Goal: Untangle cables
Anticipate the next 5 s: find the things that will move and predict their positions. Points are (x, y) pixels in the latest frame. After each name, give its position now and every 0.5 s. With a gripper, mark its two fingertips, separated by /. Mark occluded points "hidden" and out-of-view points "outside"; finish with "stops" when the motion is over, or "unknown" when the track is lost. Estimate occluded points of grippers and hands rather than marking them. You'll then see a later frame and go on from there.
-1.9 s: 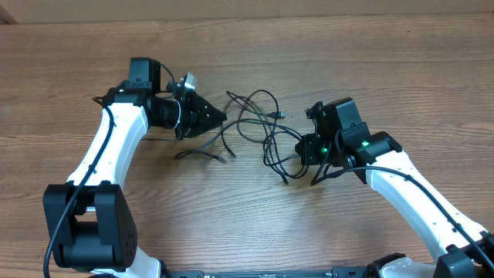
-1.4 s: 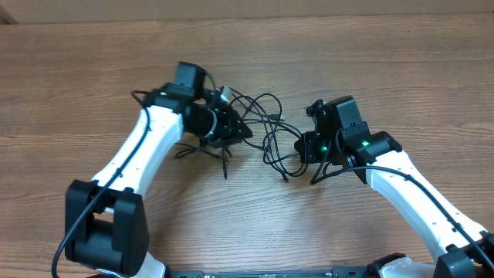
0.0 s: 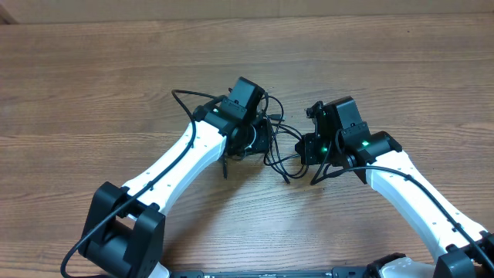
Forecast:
long black cable: (279, 140) (279, 142) (279, 145) (275, 148) (278, 150) (286, 144) (290, 138) (288, 134) stops
black cable with large plug: (264, 141) (264, 145) (264, 150) (258, 150) (258, 150) (264, 147) (268, 143) (270, 140) stops
black cable with slim plugs: (228, 141) (226, 141) (224, 142) (222, 142) (219, 144) (218, 141) (218, 138) (217, 136) (218, 134) (220, 132) (222, 131)
robot's left gripper: (261, 146)/(269, 144) (256, 148)/(264, 146) (257, 163)/(258, 163) (239, 165)/(239, 165) (247, 158)/(248, 158) (260, 142)/(261, 142) (248, 147)/(248, 147) (232, 148)/(234, 148) (248, 143)/(261, 137) (254, 180)/(254, 180) (248, 161)/(276, 152)
robot's right gripper: (300, 149)/(301, 149) (300, 149)/(301, 149) (299, 150)/(300, 150) (298, 154)/(299, 154) (307, 151)/(308, 151) (313, 149)/(314, 149) (310, 147)/(310, 147) (317, 145)/(317, 145) stops

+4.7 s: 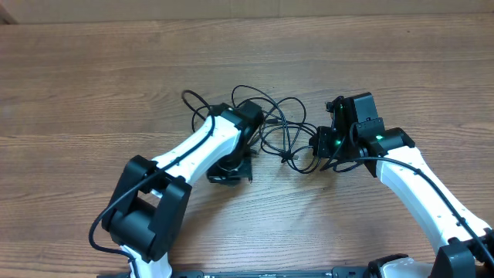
long black cable: (287, 133) (287, 133) (287, 133) (286, 134) (281, 139) (279, 142) (279, 143) (281, 149) (283, 156) (284, 161) (284, 156)
black cable with large plug: (270, 139) (270, 139) (270, 139) (269, 140) (254, 142) (250, 145) (249, 149) (250, 151) (252, 152) stops
black cable with slim plugs: (221, 131) (224, 131) (225, 131) (229, 131) (222, 135) (218, 138) (214, 141) (207, 142) (199, 143) (196, 143) (208, 146)
robot's left gripper: (227, 183)/(227, 183) (261, 164)/(287, 151) (262, 170)/(288, 151) (281, 162)/(282, 161) (235, 163)/(235, 163) (217, 147)/(233, 138) (251, 130)/(265, 120) (246, 132)/(263, 121) (217, 140)/(237, 126) (199, 147)/(218, 130) (216, 149)/(238, 135)
robot's right gripper: (314, 144)/(315, 144) (313, 144)/(314, 145) (313, 144)/(314, 145) (312, 145)/(313, 145) (305, 147)/(305, 147) (298, 147)/(299, 147) (287, 146)/(310, 146) (326, 155)/(362, 167) (276, 148)/(306, 144) (270, 132)/(287, 128) (262, 127)/(263, 127)

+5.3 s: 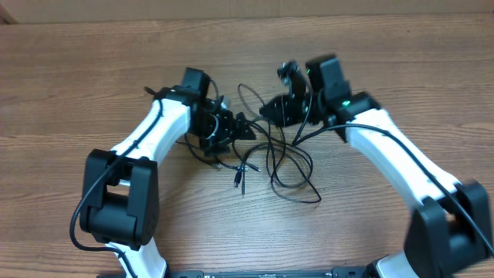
long black cable: (284, 153) (284, 132) (288, 148) (290, 164) (290, 164) (290, 164) (286, 151) (279, 122) (278, 86) (281, 75) (300, 56)
black cable with large plug: (258, 152) (258, 152) (258, 155) (259, 157) (259, 157) (259, 157) (258, 154) (259, 146) (269, 130) (275, 125) (284, 124)
black cable with slim plugs: (218, 148) (228, 148) (229, 146) (228, 145) (227, 145) (225, 145) (225, 145) (223, 143) (218, 137) (219, 133) (221, 128)
robot's left gripper: (232, 150)/(257, 137) (249, 145)/(279, 133) (228, 154)/(261, 146) (209, 156)/(244, 150) (209, 158)/(243, 149) (202, 161)/(235, 150) (205, 162)/(238, 151) (210, 161)/(244, 150) (208, 102)/(240, 101) (267, 78)/(298, 98) (295, 110)/(312, 117)
robot's right gripper: (263, 108)/(263, 108) (274, 75)/(274, 75) outside (410, 33)/(437, 44) (322, 109)/(360, 122) (267, 179)/(300, 181) (284, 195)/(285, 195) (278, 67)/(278, 67) (280, 10)/(280, 10) (284, 20)/(284, 20) outside

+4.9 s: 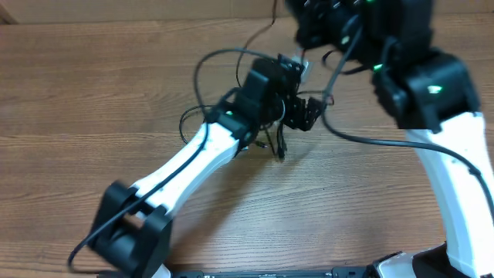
long black cable: (284, 66) (404, 58) (472, 94) (485, 135) (484, 159) (473, 195) stops
black cable with large plug: (279, 122) (286, 131) (283, 134) stops
robot's left gripper: (296, 95)/(321, 107) (255, 130)/(271, 134) (216, 133)/(249, 139) stops
robot's right gripper: outside outside outside outside outside outside outside (428, 116)/(471, 148) (424, 110)/(466, 142) (418, 107)/(460, 138) (394, 137)/(439, 158)

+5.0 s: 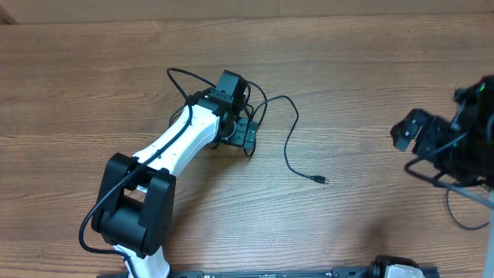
black cable with large plug: (282, 134) (282, 134) (282, 134) (282, 134) (282, 134) (282, 134) (282, 134) (282, 133) (285, 130) (289, 127) (289, 125)
robot's left gripper: (215, 133)/(249, 139) (215, 133)/(249, 139) (215, 133)/(249, 139) (215, 133)/(249, 139) (215, 133)/(249, 139) (215, 133)/(249, 139) (215, 133)/(249, 139) (216, 133)/(250, 139) (236, 139)/(265, 140) (262, 131)/(262, 131) (267, 95)/(267, 95)
robot's right gripper: (394, 137)/(439, 158) (379, 139)/(418, 155) (366, 133)/(400, 150) (348, 128)/(375, 148) (345, 136)/(372, 157) (346, 134)/(373, 156) (342, 134)/(367, 157) (342, 135)/(368, 158) (346, 138)/(375, 162) (349, 139)/(379, 162) (349, 139)/(379, 162)

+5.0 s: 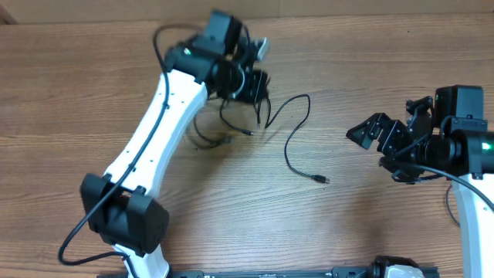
black cable with large plug: (289, 125) (302, 117) stops
black cable with slim plugs: (226, 118) (267, 63) (263, 58) (270, 64) (272, 69) (264, 68) (265, 72) (273, 80) (286, 103) (319, 90) (356, 67)
robot's left gripper: (267, 95)/(267, 95) (278, 15)/(278, 15) outside outside (334, 6)/(334, 6) outside outside outside (310, 18)/(310, 18) (245, 46)/(245, 46) (198, 83)/(231, 43)
robot's right gripper: (349, 139)/(379, 162) (336, 136)/(363, 146) (285, 113)/(313, 91) (260, 78)/(288, 53) (258, 56)/(293, 35) (262, 93)/(293, 79) (280, 92)/(313, 75) (260, 93)/(286, 75) (257, 77)/(274, 62) (278, 66)/(278, 66) (338, 23)/(338, 23)

